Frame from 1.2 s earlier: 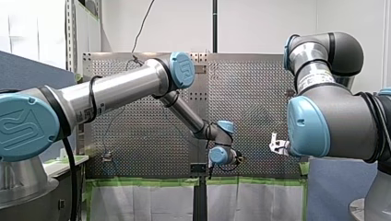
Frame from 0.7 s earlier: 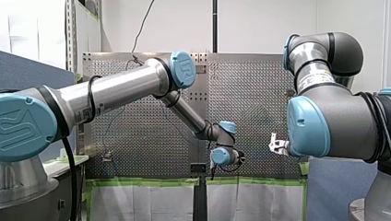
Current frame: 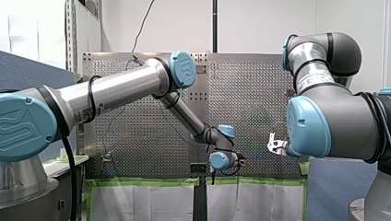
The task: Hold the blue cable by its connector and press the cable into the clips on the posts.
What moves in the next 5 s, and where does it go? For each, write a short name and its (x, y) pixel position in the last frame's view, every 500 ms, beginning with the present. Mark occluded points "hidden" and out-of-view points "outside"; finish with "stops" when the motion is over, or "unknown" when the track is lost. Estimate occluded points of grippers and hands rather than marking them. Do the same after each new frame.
robot's left gripper: (241, 159) (241, 159) (241, 160) (238, 153) (234, 140) (227, 134) (222, 127) (216, 120) (209, 115) (201, 111) (191, 109)
robot's right gripper: (282, 149) (282, 149) (281, 149) (281, 149) (280, 149) (279, 149) (278, 150) (277, 149) (275, 149) (273, 144) (262, 131)

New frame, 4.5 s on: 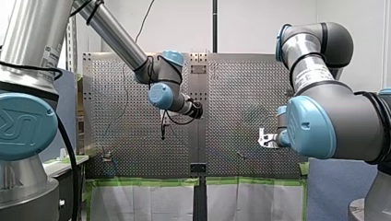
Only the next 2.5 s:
robot's left gripper: (201, 111) (191, 109) (185, 105) stops
robot's right gripper: (273, 144) (262, 131) (261, 123) stops

